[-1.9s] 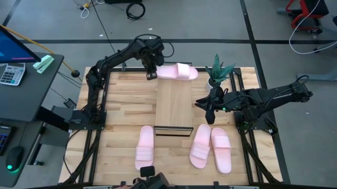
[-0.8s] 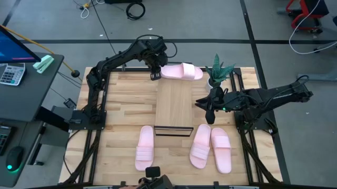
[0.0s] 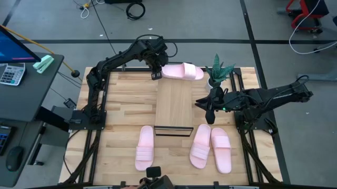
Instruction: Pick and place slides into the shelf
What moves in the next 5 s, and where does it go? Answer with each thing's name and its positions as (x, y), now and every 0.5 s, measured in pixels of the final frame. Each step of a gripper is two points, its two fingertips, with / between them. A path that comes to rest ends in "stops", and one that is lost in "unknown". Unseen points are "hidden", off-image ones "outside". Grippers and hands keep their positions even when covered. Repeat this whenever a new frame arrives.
robot's left gripper: (160, 69)/(161, 71) (155, 71)/(155, 74) (146, 78)/(147, 80) (167, 80)/(167, 80) (169, 121)/(169, 121) (153, 119)/(153, 120) (144, 122)/(144, 123) (143, 124)/(143, 125) (143, 124)/(143, 125) (145, 122)/(145, 122) (146, 121)/(145, 122)
robot's right gripper: (195, 104)/(196, 102) (195, 104)/(196, 102) (195, 105)/(196, 102) (195, 106)/(196, 103) (195, 108)/(196, 106) (197, 111)/(198, 108) (206, 127)/(207, 125) (207, 137)/(209, 135) (206, 146)/(208, 142) (215, 151)/(218, 146) (220, 149)/(223, 145)

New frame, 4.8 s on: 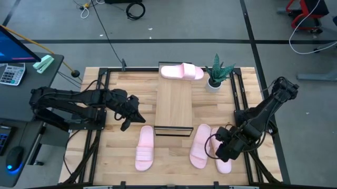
pink slide sandal: (221, 150) (221, 150) (221, 150) (221, 150) (221, 150) (221, 150) (221, 151) (223, 153) (222, 156) (226, 154) (231, 146)
robot's right gripper: (220, 150)/(222, 146) (222, 145)/(226, 141) (226, 141)/(228, 138) (221, 136)/(222, 133) (219, 135)/(220, 132) (220, 137)/(220, 134) (219, 139)/(220, 136) (222, 143)/(223, 141) (221, 146)/(222, 144) (224, 153)/(224, 152) (232, 143)/(233, 143)

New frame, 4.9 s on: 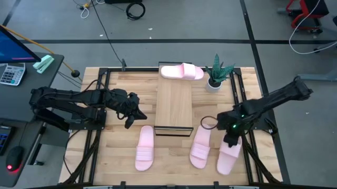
pink slide sandal: (230, 152) (231, 120) (219, 97) (199, 100) (187, 99) (185, 91) (181, 89) stops
robot's right gripper: (230, 147)/(230, 147) (236, 119)/(236, 119) (226, 91)/(226, 91) (205, 102)/(205, 102) (194, 99)/(194, 99) (193, 88)/(193, 88) (188, 87)/(188, 87) (188, 85)/(189, 85) stops

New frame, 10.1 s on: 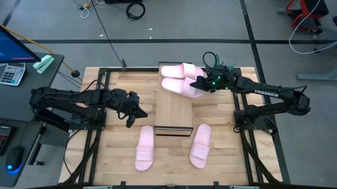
robot's right gripper: (189, 84)/(193, 85) (191, 84)/(195, 86) (196, 84)/(200, 85) (197, 98)/(201, 98) (199, 97)/(203, 95) (198, 100)/(203, 99) (194, 99)/(199, 97) (193, 96)/(198, 95) (193, 95)/(198, 94) (193, 96)/(198, 94) (198, 97)/(203, 96)

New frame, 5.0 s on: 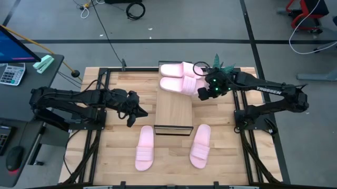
robot's left gripper: (148, 114)/(148, 115) (148, 115)/(148, 116) (147, 116)/(147, 118) (147, 117)/(147, 118) (147, 117)/(147, 118) (148, 116)/(148, 117) (148, 115)/(148, 116) (146, 117)/(147, 120) (145, 122)/(146, 125) stops
robot's right gripper: (198, 97)/(203, 96) (206, 106)/(211, 105) (210, 124)/(215, 121) (215, 134)/(219, 131) (219, 147)/(224, 142) (223, 155)/(226, 148) (230, 161)/(234, 155) (224, 169)/(229, 165) (213, 155)/(218, 153) (204, 153)/(209, 153) (210, 141)/(215, 138)

